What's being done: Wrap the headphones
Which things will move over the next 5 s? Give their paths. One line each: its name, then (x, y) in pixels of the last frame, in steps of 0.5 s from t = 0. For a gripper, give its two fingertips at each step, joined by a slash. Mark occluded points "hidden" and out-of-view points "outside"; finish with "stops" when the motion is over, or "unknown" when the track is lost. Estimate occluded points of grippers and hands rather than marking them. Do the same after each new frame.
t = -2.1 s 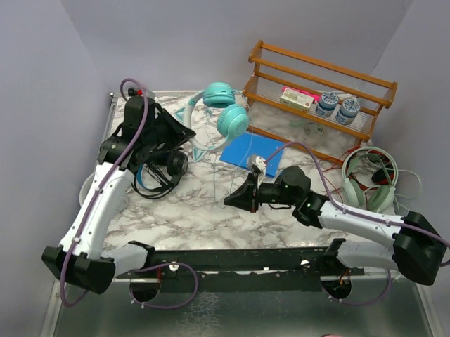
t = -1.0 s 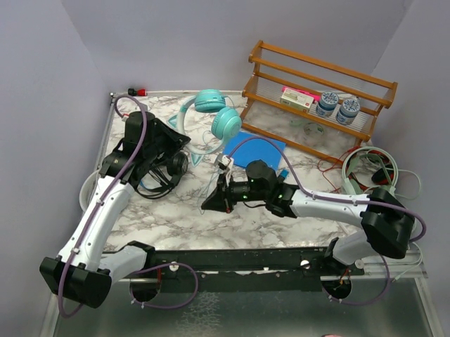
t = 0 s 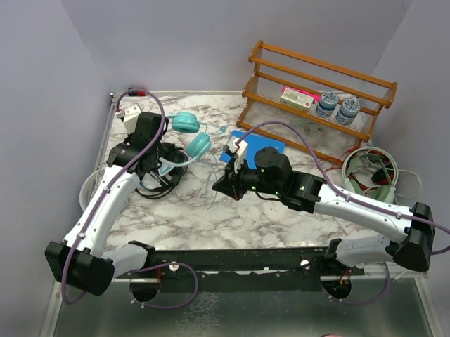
teal cat-ear headphones: (185, 140) (192, 141) (200, 141) (207, 126) (210, 117) (210, 113) (209, 106) (217, 106) (230, 107) (239, 108) (212, 112)
robot's left gripper: (152, 150)/(155, 148) (162, 152)/(165, 151) (170, 146)/(174, 145) (178, 129)/(181, 127) (178, 124)/(181, 123) (179, 123)/(182, 122) (176, 116)/(179, 114) (193, 120)/(196, 118) (221, 128)/(223, 126) (217, 120)/(219, 118) (168, 97)/(171, 95)
robot's right gripper: (213, 186)/(213, 186) (228, 177)/(228, 177) (235, 186)/(242, 180) (243, 191)/(265, 181) (246, 180)/(268, 177) (245, 182)/(267, 177) (242, 168)/(243, 168) (225, 182)/(225, 182) (219, 188)/(219, 188) (206, 202)/(206, 202) (205, 211)/(205, 211)

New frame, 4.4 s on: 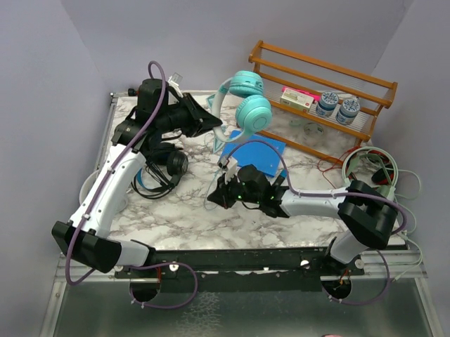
teal cat-ear headphones: (242, 107) (215, 112) (189, 116) (178, 124) (185, 138) (190, 140) (193, 128) (197, 117) (203, 112) (209, 107) (212, 105)
robot's left gripper: (219, 123)/(221, 121) (175, 98)/(178, 96) (131, 109)/(134, 107) (126, 123)/(129, 122) (140, 126)/(144, 125) (160, 144)/(164, 144) (169, 140)/(172, 140) (171, 121)/(174, 120) (188, 120)/(190, 118) (186, 121)/(188, 119) (185, 124)/(187, 122)
robot's right gripper: (208, 198)/(208, 198) (204, 211)/(204, 211) (216, 187)/(216, 187) (224, 175)/(224, 175) (229, 163)/(229, 163) (238, 140)/(238, 140) (245, 143)/(245, 143) (243, 158)/(243, 158) (221, 182)/(221, 182) (206, 204)/(206, 204) (196, 225)/(196, 225)

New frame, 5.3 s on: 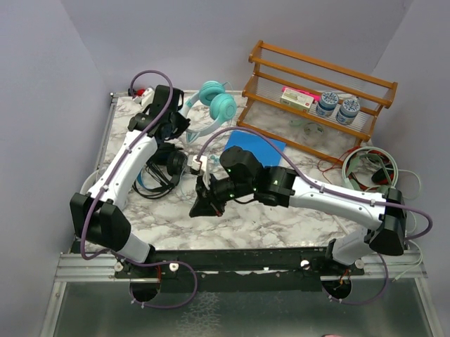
teal cat-ear headphones: (210, 110) (208, 106) (205, 106) (208, 106) (211, 105) (211, 99) (208, 95) (196, 95) (184, 95) (177, 106) (172, 117)
robot's left gripper: (184, 127)/(186, 125) (179, 121)/(181, 119) (177, 123)/(180, 120) (182, 124)/(185, 122) (185, 123)/(187, 121) (184, 115)/(186, 112) (194, 116)/(196, 114) (198, 121)/(199, 118) (163, 117)/(165, 114) (134, 117)/(137, 114) (131, 118)/(134, 117)
robot's right gripper: (191, 215)/(191, 215) (219, 215)/(225, 206) (234, 169)/(253, 160) (226, 158)/(241, 145) (219, 164)/(232, 150) (212, 157)/(217, 150) (203, 156)/(203, 156) (193, 180)/(193, 180) (179, 208)/(179, 208) (189, 216)/(189, 216) (211, 188)/(211, 187)

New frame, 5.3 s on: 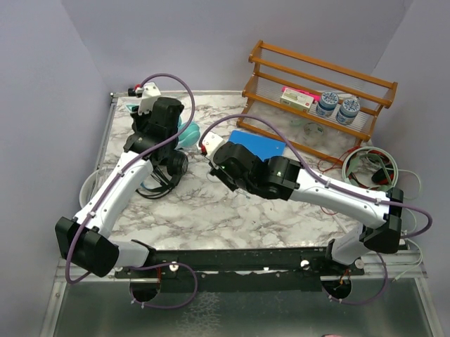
teal cat-ear headphones: (174, 133) (180, 145) (189, 151) (198, 149) (208, 150) (217, 166) (218, 173) (222, 168) (226, 164) (231, 165) (232, 166)
robot's left gripper: (134, 126)/(137, 125) (150, 135)/(154, 135) (156, 141)/(159, 141) (166, 142)/(169, 142) (175, 141)/(179, 141) (188, 156)/(191, 156) (198, 158)/(201, 159) (196, 149)/(200, 149) (203, 147)/(206, 147) (218, 146)/(221, 146) (215, 148)/(218, 148)
robot's right gripper: (223, 172)/(223, 172) (236, 154)/(236, 154) (234, 139)/(234, 139) (227, 145)/(227, 145) (228, 126)/(228, 126) (232, 103)/(232, 103) (239, 115)/(240, 115) (240, 145)/(240, 145) (240, 150)/(242, 149) (242, 163)/(244, 162) (241, 162)/(247, 158)

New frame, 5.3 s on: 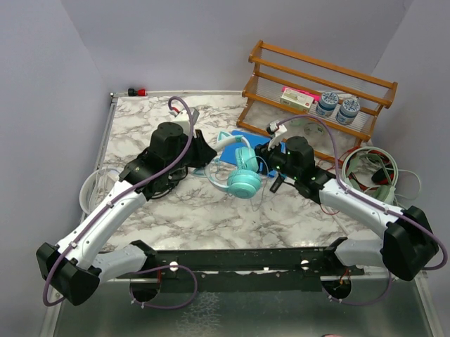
teal cat-ear headphones: (232, 167) (225, 174) (219, 177) (218, 177) (223, 173) (224, 173) (224, 173) (223, 174) stops
robot's left gripper: (214, 152)/(216, 152) (209, 155)/(212, 155) (199, 161)/(202, 162) (198, 160)/(202, 161) (199, 159)/(202, 160) (202, 159)/(205, 160) (203, 160)/(206, 162) (206, 163)/(209, 164) (202, 166)/(204, 167) (201, 161)/(204, 161) (202, 162)/(205, 163)
robot's right gripper: (242, 160)/(252, 155) (262, 147)/(282, 144) (230, 158)/(250, 146) (226, 175)/(247, 160) (234, 171)/(256, 157) (237, 169)/(258, 156) (237, 173)/(256, 160) (242, 168)/(263, 153) (261, 180)/(282, 168) (257, 198)/(275, 191) (258, 177)/(258, 177)

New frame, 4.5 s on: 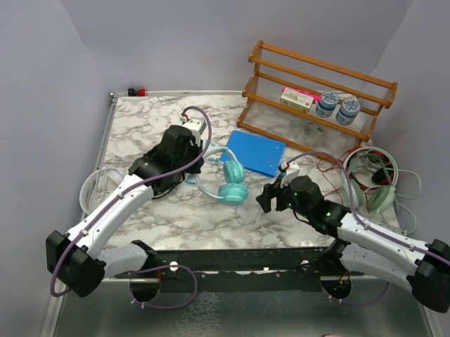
teal cat-ear headphones: (221, 175) (221, 177) (225, 180) (230, 181) (238, 184) (249, 173) (246, 149) (227, 134) (221, 136) (219, 157) (219, 188)
robot's left gripper: (201, 160)/(204, 161) (201, 162)/(204, 163) (208, 167)/(210, 168) (212, 166)/(214, 167) (224, 161)/(227, 162) (233, 156)/(235, 156) (225, 137)/(227, 136) (195, 126)/(198, 125) (188, 128)/(191, 127) (195, 140)/(198, 140) (205, 165)/(207, 166)
robot's right gripper: (257, 198)/(275, 190) (258, 180)/(258, 180) (247, 128)/(247, 128) (251, 155)/(251, 155) (245, 158)/(247, 157) (241, 159)/(243, 157) (234, 167)/(235, 167) (244, 165)/(244, 165) (257, 165)/(257, 165) (284, 134)/(284, 134) (301, 123)/(301, 123)

